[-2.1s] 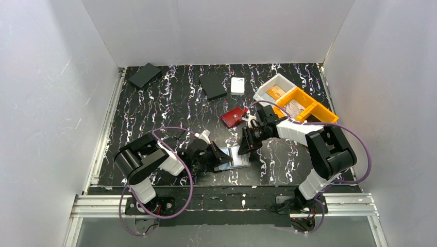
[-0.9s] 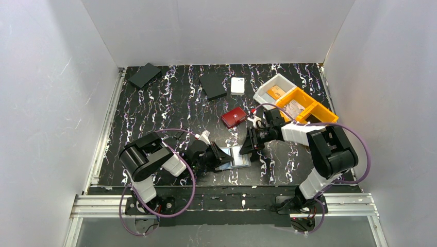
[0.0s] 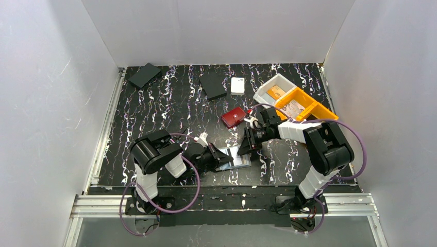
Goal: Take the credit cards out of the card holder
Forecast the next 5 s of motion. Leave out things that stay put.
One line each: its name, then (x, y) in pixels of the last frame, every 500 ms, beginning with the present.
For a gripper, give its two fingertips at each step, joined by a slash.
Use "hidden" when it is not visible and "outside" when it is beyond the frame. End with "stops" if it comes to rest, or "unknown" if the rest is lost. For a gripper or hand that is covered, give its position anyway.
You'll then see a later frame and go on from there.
silver credit card with black stripe: (234, 156) (234, 154) (233, 152) (233, 150) (234, 147) (243, 133) (275, 108) (290, 97) (264, 120) (246, 133) (238, 131)
robot's left gripper: (232, 158)/(233, 158) (226, 160)/(226, 160) (224, 159)/(224, 159) (225, 156)/(225, 156) (231, 149)/(232, 149) (226, 145)/(231, 145) (201, 141)/(211, 146) (204, 146)/(216, 151) (232, 138)/(240, 151) (245, 139)/(250, 146) (247, 142)/(248, 142)
robot's right gripper: (237, 154)/(239, 154) (236, 153)/(240, 154) (236, 152)/(240, 151) (234, 153)/(238, 151) (231, 146)/(233, 145) (241, 133)/(241, 133) (286, 96)/(286, 96) (284, 98)/(284, 98) (249, 129)/(249, 129) (247, 135)/(247, 135) (250, 139)/(249, 127)

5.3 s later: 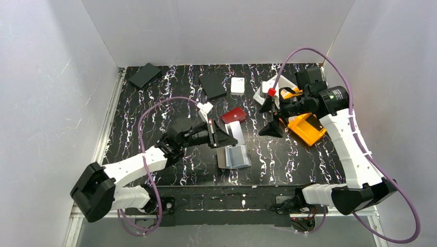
silver credit card with black stripe: (235, 133) (231, 144) (226, 149) (225, 145) (228, 140) (232, 134) (237, 128) (240, 127) (242, 126) (238, 130) (234, 134)
robot's left gripper: (238, 141)/(238, 141) (245, 148)/(246, 148) (220, 154)/(220, 154) (219, 136)/(219, 136) (224, 129)/(224, 130) (226, 129)/(224, 131) (203, 115)/(220, 136) (230, 141)/(242, 145) (240, 137)/(245, 137) (243, 134)/(243, 134) (226, 144)/(226, 144)
robot's right gripper: (258, 133)/(258, 113) (253, 139)/(249, 117) (248, 135)/(248, 118) (239, 129)/(236, 130) (226, 134)/(225, 137) (226, 137)/(226, 137) (238, 126)/(238, 126) (241, 125)/(241, 125) (243, 126)/(243, 126) (244, 126)/(243, 126) (260, 107)/(256, 98)

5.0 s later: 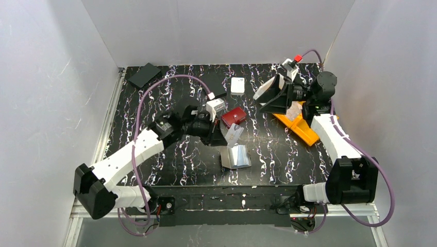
silver credit card with black stripe: (234, 134) (226, 144) (218, 154) (223, 150) (227, 147) (228, 145) (238, 128) (239, 121) (239, 116) (242, 129) (245, 129)
robot's left gripper: (227, 144)/(227, 144) (211, 157)/(211, 158) (206, 159)/(206, 160) (213, 155)/(213, 155) (218, 151)/(218, 151) (218, 149)/(218, 150) (207, 136)/(219, 145) (228, 117)/(234, 117) (239, 116)/(239, 116) (241, 129)/(241, 129) (238, 131)/(238, 131)
robot's right gripper: (260, 108)/(256, 100) (241, 75)/(241, 67) (243, 126)/(242, 107) (232, 144)/(230, 132) (227, 141)/(227, 137) (229, 141)/(229, 141) (248, 120)/(248, 120) (246, 110)/(246, 110) (247, 110)/(248, 110) (239, 126)/(239, 122) (241, 129)/(241, 129)

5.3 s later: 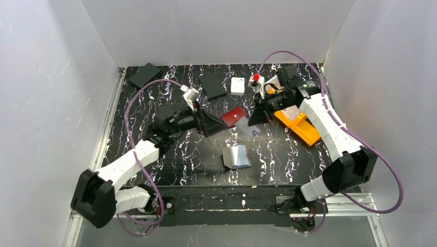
silver credit card with black stripe: (247, 128) (284, 105) (296, 100) (295, 105) (294, 111) (295, 111) (297, 108) (297, 108) (296, 107) hidden hidden
robot's left gripper: (221, 119)/(228, 126) (184, 129)/(199, 137) (176, 139)/(192, 149) (175, 139)/(191, 148) (175, 139)/(191, 149) (175, 138)/(191, 149) (175, 138)/(191, 148) (175, 139)/(191, 148) (175, 139)/(191, 148) (192, 141)/(205, 144) (228, 152)/(241, 155)
robot's right gripper: (248, 124)/(248, 124) (295, 100)/(295, 100) (293, 97)/(293, 97) (292, 104)/(292, 104) (286, 111)/(286, 111) (287, 110)/(287, 110) (293, 105)/(293, 105) (293, 105)/(296, 102) (297, 93)/(306, 88) (273, 112)/(281, 103) (265, 128)/(271, 123)

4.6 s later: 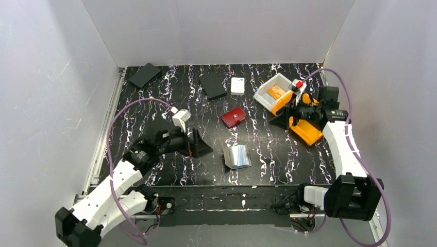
robot's left gripper: (200, 145)/(213, 149) (234, 151)/(247, 152) (231, 150)/(245, 150) (231, 151)/(245, 151) (233, 153)/(243, 153) (237, 156)/(244, 156) (239, 159)/(242, 160) (239, 159)/(244, 160) (236, 160)/(236, 160) (229, 158)/(230, 158) (222, 157)/(225, 156)
robot's right gripper: (269, 121)/(275, 112) (266, 127)/(272, 122) (267, 128)/(273, 123) (267, 128)/(274, 123) (267, 128)/(274, 123) (267, 128)/(275, 123) (267, 128)/(275, 123) (267, 128)/(274, 123) (267, 128)/(274, 123) (267, 128)/(274, 123) (255, 141)/(259, 134)

